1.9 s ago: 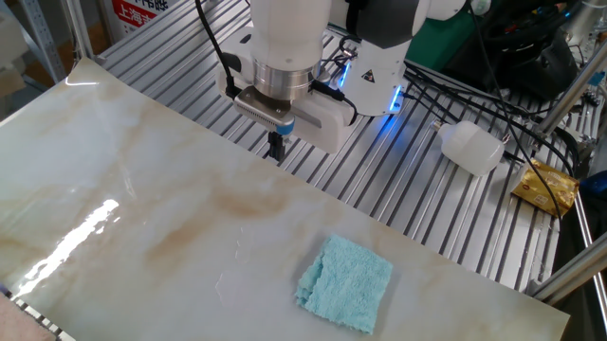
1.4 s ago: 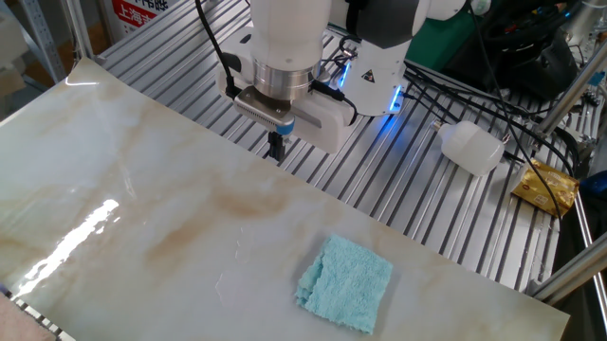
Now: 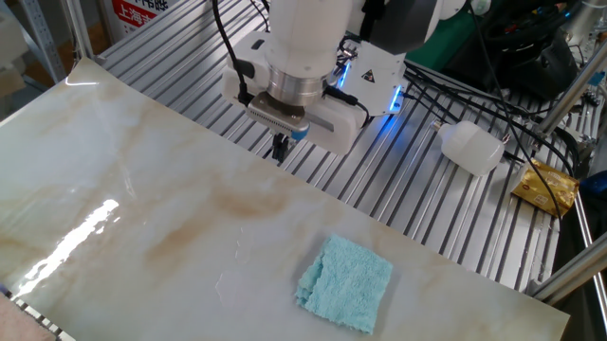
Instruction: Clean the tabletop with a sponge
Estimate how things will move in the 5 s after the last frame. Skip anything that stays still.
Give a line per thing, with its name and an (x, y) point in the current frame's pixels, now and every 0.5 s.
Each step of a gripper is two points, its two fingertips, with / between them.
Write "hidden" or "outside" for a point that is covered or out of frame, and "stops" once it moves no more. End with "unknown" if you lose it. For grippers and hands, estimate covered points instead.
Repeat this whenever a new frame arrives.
gripper: (279, 158)/(279, 158) (279, 159)/(279, 159) (280, 161)/(280, 161) (282, 161)/(282, 161) (282, 166)/(282, 166) (282, 173)/(282, 173) (282, 177)/(282, 177) (281, 181)/(281, 181) (282, 183)/(282, 183) (286, 188)/(286, 188) (285, 189)/(285, 189)

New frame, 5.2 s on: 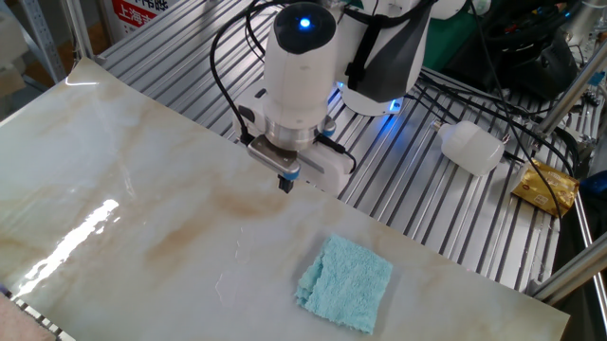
gripper: (286, 188)/(286, 188) (286, 188)/(286, 188) (287, 188)/(287, 188) (287, 187)/(287, 187) (286, 187)/(286, 187) (306, 206)/(306, 206) (318, 227)/(318, 227) (319, 227)/(319, 227) (322, 230)/(322, 230) (341, 249)/(341, 249) (344, 259)/(344, 259)

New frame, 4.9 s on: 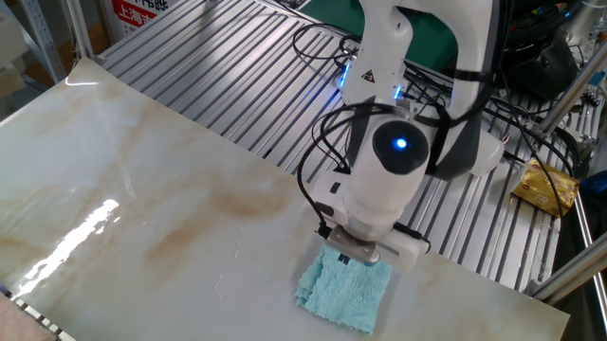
gripper: (343, 259)/(343, 259) (345, 258)/(345, 258) (345, 258)/(345, 258) (346, 261)/(346, 261) (355, 274)/(355, 274) (354, 276)/(354, 276) stops

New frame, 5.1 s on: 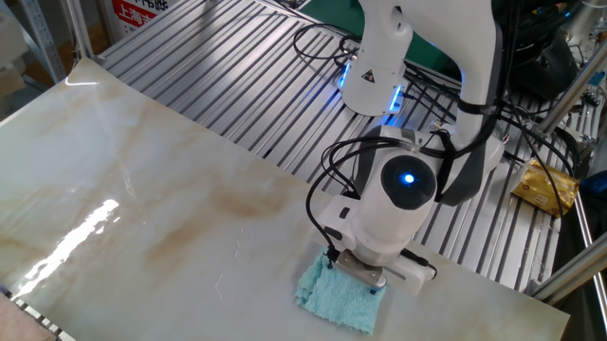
gripper: (351, 278)/(351, 278) (332, 268)/(370, 290) (331, 271)/(369, 292) (331, 272)/(368, 294) (331, 272)/(368, 294) (331, 274)/(369, 296) (330, 274)/(368, 296) (330, 274)/(368, 296) (330, 274)/(368, 296) (330, 274)/(368, 296) (347, 278)/(350, 280)

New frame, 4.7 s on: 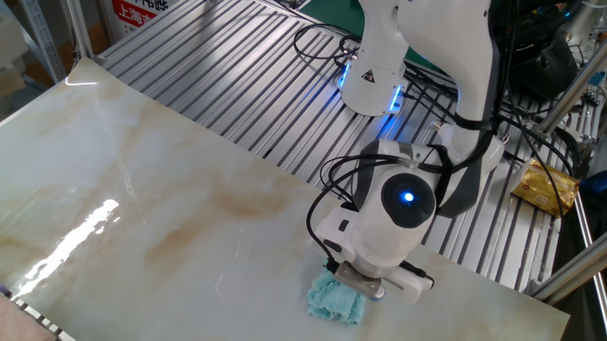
light blue cloth: (345, 283) (344, 267) (339, 252) (323, 241) (301, 221) (295, 212) (289, 203) (282, 201) (271, 203) (241, 207) (228, 212)
gripper: (330, 274)/(368, 296) (347, 277)/(350, 279) (346, 254)/(349, 256) (325, 239)/(328, 241) (303, 220)/(306, 222) (287, 199)/(290, 201) (286, 197)/(289, 200) (290, 198)/(292, 201) (280, 200)/(283, 203) (250, 203)/(252, 206) (234, 207)/(236, 210)

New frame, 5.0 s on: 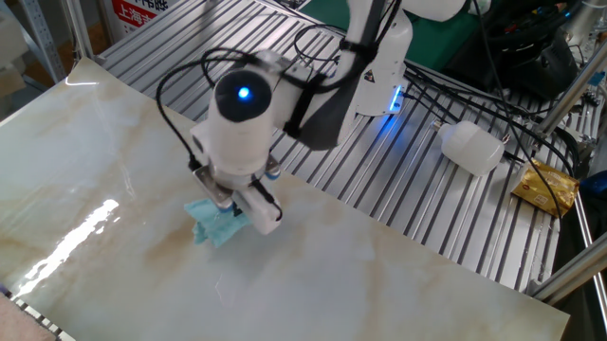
light blue cloth: (228, 212) (232, 215) (239, 220) (241, 229) (243, 236) (241, 244) (238, 253) (237, 262) (235, 269) (237, 271) (240, 273)
gripper: (234, 207)/(237, 209) (234, 212)/(236, 215) (244, 215)/(246, 218) (245, 228)/(247, 230) (246, 234)/(249, 237) (243, 244)/(245, 246) (242, 247)/(244, 250) (241, 256)/(244, 259) (238, 264)/(240, 267) (240, 267)/(242, 270) (247, 269)/(249, 272)

